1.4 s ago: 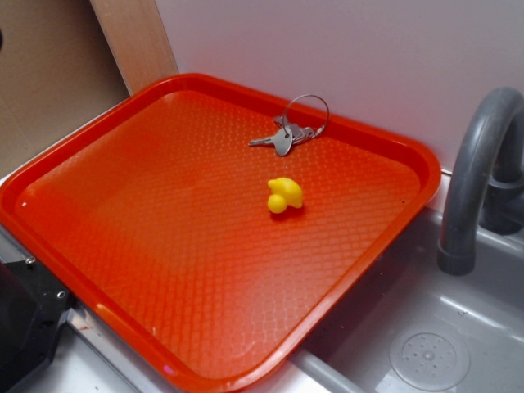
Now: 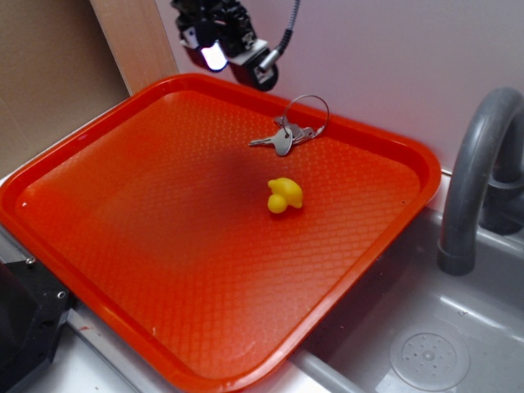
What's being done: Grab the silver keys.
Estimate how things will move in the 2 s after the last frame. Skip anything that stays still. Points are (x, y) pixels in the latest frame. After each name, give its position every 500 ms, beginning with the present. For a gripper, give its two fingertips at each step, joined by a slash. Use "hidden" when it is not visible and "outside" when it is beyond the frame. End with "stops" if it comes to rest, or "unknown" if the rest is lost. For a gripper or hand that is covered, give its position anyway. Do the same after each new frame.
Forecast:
silver keys on a wire ring: (292, 131) (292, 131) (292, 131) (247, 102) (203, 72)
robot's right gripper: (227, 65)/(264, 79) (265, 91)/(295, 110) (288, 108)/(317, 125) (297, 123)/(309, 130) (189, 46)/(200, 48)

